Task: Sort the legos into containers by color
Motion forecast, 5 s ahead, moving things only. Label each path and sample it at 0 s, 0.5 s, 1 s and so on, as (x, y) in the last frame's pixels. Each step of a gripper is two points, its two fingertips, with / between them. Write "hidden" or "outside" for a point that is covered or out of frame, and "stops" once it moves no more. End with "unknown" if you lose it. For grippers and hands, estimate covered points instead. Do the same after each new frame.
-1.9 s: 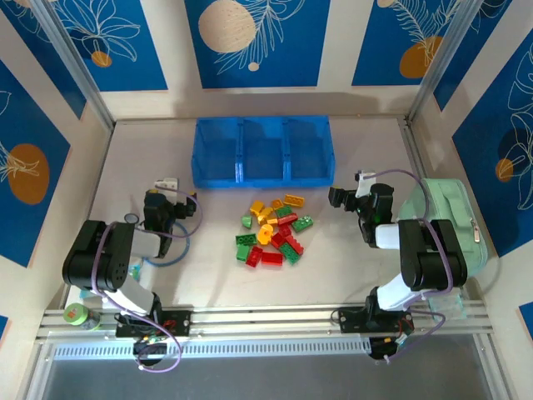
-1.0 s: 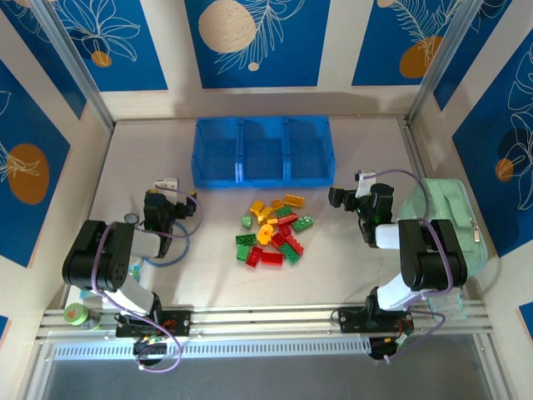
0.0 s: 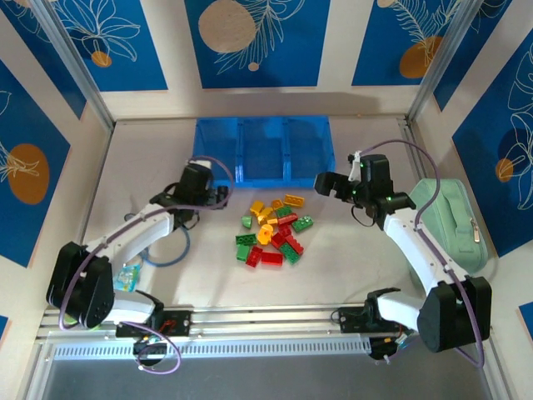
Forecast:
robot's left gripper: (191, 190)/(219, 192) (216, 220)/(240, 220) (237, 215)/(256, 216) (238, 221)/(254, 222) (242, 221)/(251, 221) (235, 209)/(243, 210) (213, 164)/(221, 162) (212, 158)/(220, 156) (243, 142)/(251, 142) (260, 150)/(268, 151) (251, 143)/(278, 146)
robot's right gripper: (321, 182)/(347, 187) (313, 189)/(336, 195) (312, 197)/(333, 202) (313, 200)/(332, 206) (313, 201)/(332, 206) (313, 201)/(331, 206) (314, 205)/(333, 210) (314, 207)/(333, 212) (312, 210)/(330, 215) stops

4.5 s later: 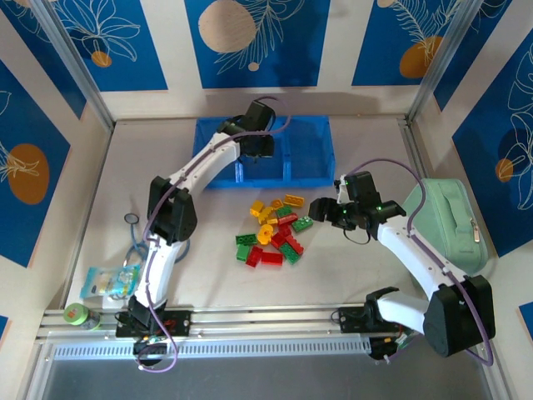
long green brick: (302, 223) (302, 223) (302, 223) (302, 223) (302, 223) (302, 223) (304, 227) (305, 230) (287, 190) (268, 164) (264, 162)
long red brick: (287, 219) (287, 219) (287, 219) (287, 219) (287, 220) (284, 222) (281, 224) stops
robot's left gripper: (260, 150)/(268, 151) (251, 143)/(278, 146) (230, 196)/(251, 198) (218, 231)/(239, 233) (214, 239)/(234, 240) (213, 238)/(233, 240) (214, 238)/(234, 240) (214, 239)/(233, 240) (210, 239)/(228, 240) (203, 242)/(222, 243) (201, 243)/(219, 244)
robot's right gripper: (312, 212)/(331, 217) (313, 212)/(332, 217) (306, 220)/(326, 222) (307, 219)/(327, 223) (304, 217)/(324, 222) (298, 214)/(317, 219) (301, 221)/(318, 226) (301, 229)/(311, 232) (287, 193)/(295, 194) (264, 161)/(272, 161) (255, 153)/(277, 153)

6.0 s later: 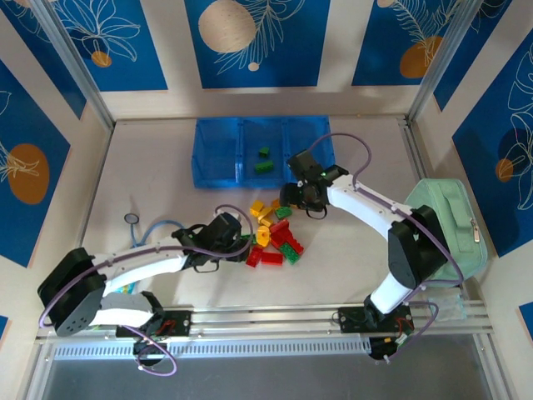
green brick: (242, 252) (242, 253) (242, 254) hidden hidden hidden (263, 173) stops
robot's left gripper: (228, 246)/(244, 248) (236, 249)/(251, 252) (236, 250)/(245, 251) (239, 226)/(247, 228) (248, 184)/(256, 185) (253, 161)/(261, 162) (248, 156)/(263, 158) (232, 170)/(249, 171) (222, 223)/(240, 225) (230, 236)/(248, 236) (235, 239)/(250, 239)
robot's right gripper: (287, 201)/(308, 204) (292, 205)/(312, 209) (296, 207)/(316, 211) (304, 213)/(323, 218) (306, 227)/(325, 232) (307, 230)/(326, 235) (306, 229)/(325, 234) (302, 231)/(323, 235) (284, 235)/(304, 234) stops

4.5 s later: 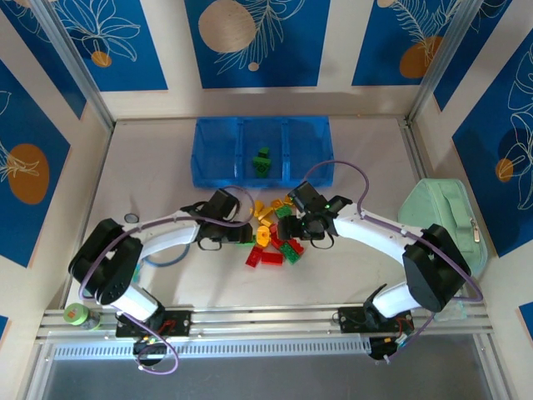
long green brick: (246, 240) (246, 240) (247, 238) (246, 235) (245, 232) hidden hidden hidden hidden (262, 164) (267, 164)
robot's left gripper: (230, 236)/(248, 236) (235, 239)/(250, 239) (237, 238)/(247, 237) (233, 229)/(242, 229) (229, 223)/(246, 224) (237, 232)/(251, 234) (240, 222)/(248, 224) (245, 176)/(253, 178) (253, 158)/(261, 159) (250, 153)/(267, 157) (236, 158)/(255, 161)
robot's right gripper: (285, 234)/(305, 232) (286, 233)/(306, 232) (289, 235)/(310, 234) (291, 236)/(312, 235) (295, 238)/(315, 238) (294, 237)/(314, 237) (295, 236)/(315, 236) (296, 238)/(315, 239) (299, 241)/(318, 242) stops

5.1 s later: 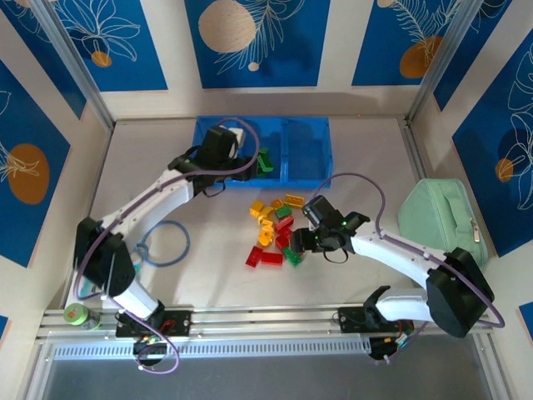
long red brick: (295, 246) (296, 246) (297, 246) (299, 240) (312, 181) hidden hidden hidden (311, 167) stops
red brick: (254, 257) (254, 257) (254, 257) (254, 257) (254, 257) (254, 257) (254, 257) (254, 257) hidden hidden (288, 176)
robot's left gripper: (232, 163)/(251, 166) (214, 199)/(233, 201) (209, 207)/(228, 208) (205, 210)/(224, 211) (203, 227)/(221, 227) (210, 243)/(228, 244) (228, 254)/(245, 259) (242, 259)/(256, 265) (246, 258)/(256, 263) (248, 247)/(256, 250) (261, 204)/(269, 207)
robot's right gripper: (296, 244)/(315, 242) (291, 241)/(306, 239) (293, 242)/(302, 241) (299, 236)/(304, 235) (314, 173)/(320, 173) (308, 155)/(320, 156) (302, 158)/(320, 158) (306, 182)/(324, 183) (311, 194)/(328, 195) (319, 212)/(336, 215) (322, 227)/(338, 231)

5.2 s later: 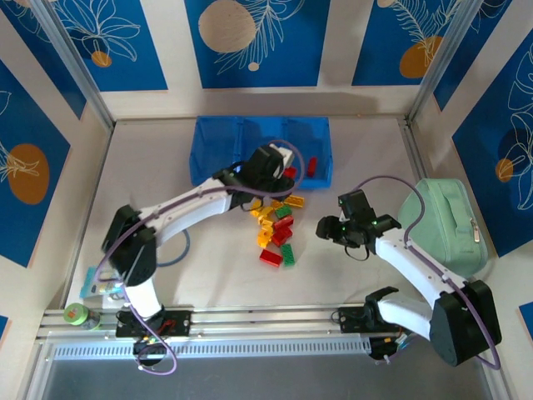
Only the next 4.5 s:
long red brick: (311, 167) hidden (316, 152) (316, 152) (316, 152) (316, 152) (316, 152) hidden (316, 152) (316, 152)
red brick: (288, 176) (300, 167) stops
small red brick: (279, 238) (279, 238) (279, 238) (279, 238) (279, 239) (282, 228) (287, 208) (305, 174) (316, 170) hidden
robot's left gripper: (280, 182)/(288, 185) (298, 163)/(307, 167) (282, 159)/(303, 168) (241, 193)/(263, 201) (217, 227)/(239, 232) (216, 230)/(237, 233) (215, 231)/(237, 235) (219, 242)/(241, 247) (227, 255)/(248, 262) (244, 255)/(265, 264)
robot's right gripper: (322, 231)/(338, 235) (318, 235)/(334, 239) (316, 237)/(334, 240) (287, 230)/(306, 229) (272, 234)/(287, 229) (276, 238)/(285, 233) (283, 214)/(291, 212) (306, 162)/(314, 162) (304, 156)/(321, 155) (302, 168)/(321, 167)

